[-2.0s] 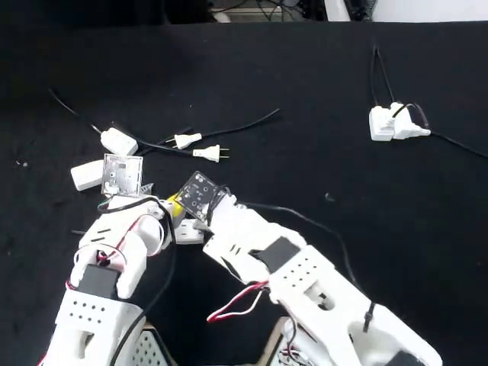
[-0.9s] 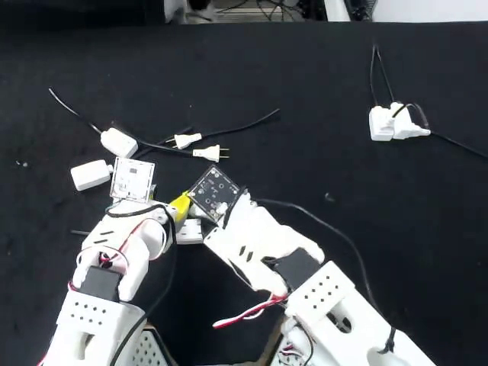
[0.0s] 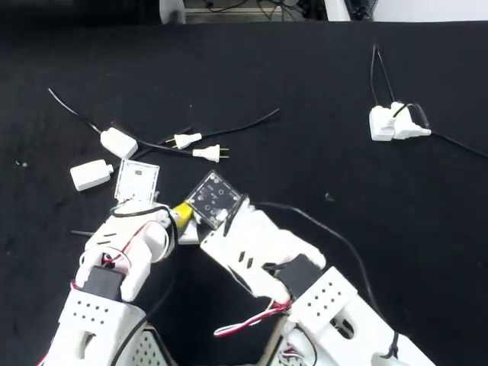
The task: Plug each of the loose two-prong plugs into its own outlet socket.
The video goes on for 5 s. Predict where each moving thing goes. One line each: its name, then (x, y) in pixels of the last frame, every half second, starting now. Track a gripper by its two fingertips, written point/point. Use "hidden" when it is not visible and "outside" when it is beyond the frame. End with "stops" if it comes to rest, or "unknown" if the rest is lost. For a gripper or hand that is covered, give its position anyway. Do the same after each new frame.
white two-prong plug with black cord: (199, 217) (226, 198) (244, 191) hidden hidden hidden hidden (248, 171) (230, 177) (233, 180) (235, 179)
right gripper: (193, 220)/(201, 211) (218, 201)/(227, 191) (237, 194)/(246, 185) (245, 187)/(255, 179) (247, 182)/(257, 173) (250, 176)/(258, 167) (248, 174)/(257, 165) (242, 174)/(251, 165) (225, 180)/(234, 171) (228, 183)/(237, 174) (226, 186)/(235, 176)

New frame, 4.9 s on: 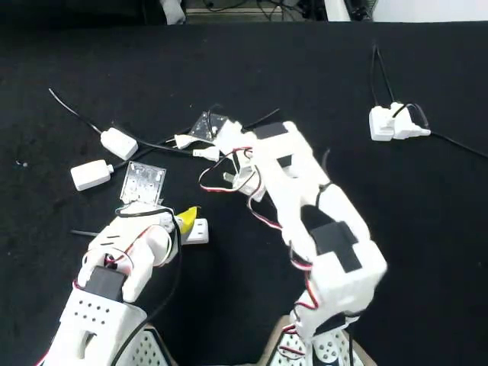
white two-prong plug with black cord: (235, 179) hidden hidden hidden (199, 202) (203, 203) (229, 201) (228, 200) (227, 199) (226, 198) (220, 200)
left gripper: (199, 207)/(163, 200) (198, 191)/(163, 188) (196, 186)/(160, 183) (193, 189)/(158, 185) (189, 190)/(155, 185) (189, 190)/(154, 187) (191, 194)/(156, 193) stops
right gripper: (230, 182)/(239, 173) (212, 199)/(221, 190) (201, 200)/(209, 191) (198, 203)/(206, 194) (194, 206)/(203, 197) (198, 208)/(207, 199) (223, 206)/(233, 197) (223, 205)/(232, 195) (222, 203)/(231, 194) (221, 202)/(230, 193) (215, 205)/(224, 196)

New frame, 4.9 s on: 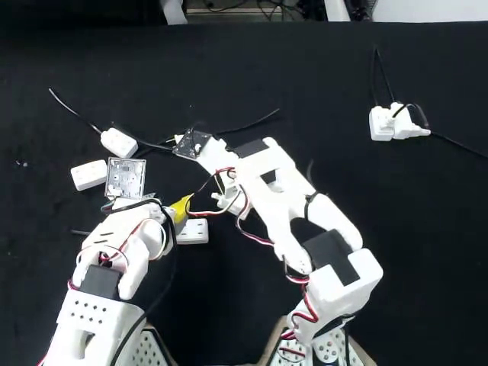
white two-prong plug with black cord: (223, 199) (206, 206) (200, 204) (204, 203) (213, 204) hidden hidden hidden hidden hidden hidden
right gripper: (219, 204)/(228, 194) (201, 210)/(210, 201) (195, 209)/(204, 199) (199, 207)/(208, 198) (210, 211)/(218, 202) (211, 213)/(220, 204) (209, 206)/(218, 198) (210, 205)/(219, 197) (211, 205)/(220, 196) (212, 203)/(221, 195) (214, 196)/(223, 187)

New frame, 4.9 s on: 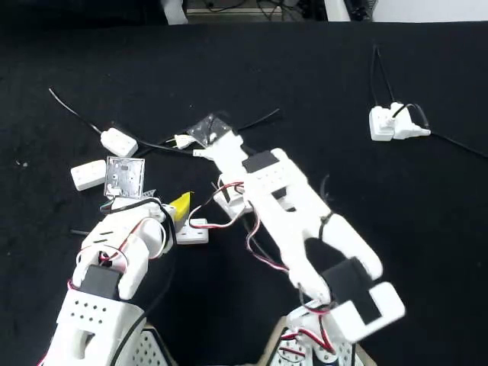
white two-prong plug with black cord: hidden hidden (201, 194) (199, 193) (196, 190) hidden (187, 206) (187, 208) (199, 186) (189, 195) hidden
left gripper: (191, 191)/(156, 190) (191, 191)/(156, 190) (191, 191)/(156, 190) (191, 191)/(156, 190) (191, 191)/(156, 190) (176, 189)/(141, 189) (146, 183)/(111, 188) (147, 183)/(112, 188) (150, 181)/(115, 187) (161, 177)/(126, 181) (169, 183)/(135, 181)
right gripper: (216, 195)/(225, 187) (208, 197)/(216, 188) (199, 199)/(208, 189) (194, 200)/(202, 189) (190, 201)/(203, 189) (185, 201)/(204, 192) (177, 202)/(193, 196) (180, 209)/(194, 200) (193, 190)/(204, 181) (185, 202)/(194, 191) (182, 207)/(191, 197)

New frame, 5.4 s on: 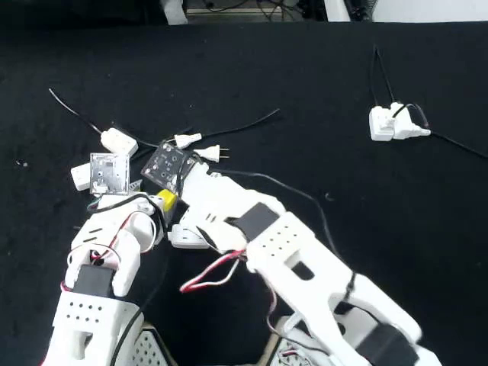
white outlet socket with black cord: (189, 236) (189, 236) (189, 236) (189, 236) (189, 236) (189, 236) (189, 236) (190, 231) (192, 217) (192, 209) (193, 211)
white two-prong plug with black cord: hidden hidden hidden hidden (196, 202) (190, 208) (185, 214) hidden hidden hidden hidden
left gripper: (175, 188)/(142, 180) (175, 188)/(142, 180) (175, 188)/(142, 180) (175, 189)/(143, 181) (140, 180)/(106, 186) (131, 175)/(96, 185) (128, 172)/(94, 184) stops
right gripper: (180, 212)/(189, 202) (179, 213)/(188, 203) (179, 213)/(188, 203) (179, 213)/(188, 203) (187, 207)/(197, 197) (183, 212)/(193, 202) (177, 223)/(187, 213) (178, 233)/(188, 223) (190, 222)/(199, 210) (200, 207)/(210, 195) (194, 195)/(209, 186)

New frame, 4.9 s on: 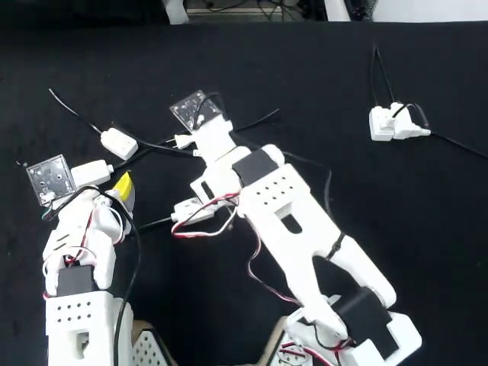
white two-prong plug with black cord: hidden (203, 198) (201, 196) (196, 197) (195, 196) (196, 194) (196, 194) (194, 194) (192, 193) (189, 192) (191, 197)
left gripper: (128, 172)/(94, 184) (128, 172)/(94, 184) (129, 175)/(95, 185) (129, 175)/(95, 185) (129, 175)/(95, 185) (129, 175)/(95, 185) (129, 175)/(95, 185) (129, 175)/(95, 185) (129, 175)/(95, 185) (129, 175)/(95, 185) (104, 177)/(70, 190)
right gripper: (194, 194)/(209, 185) (194, 200)/(210, 191) (192, 199)/(207, 191) (187, 200)/(203, 191) (187, 199)/(202, 191) (188, 197)/(204, 190) (188, 197)/(204, 190) (187, 197)/(202, 189) (184, 196)/(199, 188) (181, 195)/(197, 188) (186, 203)/(194, 190)

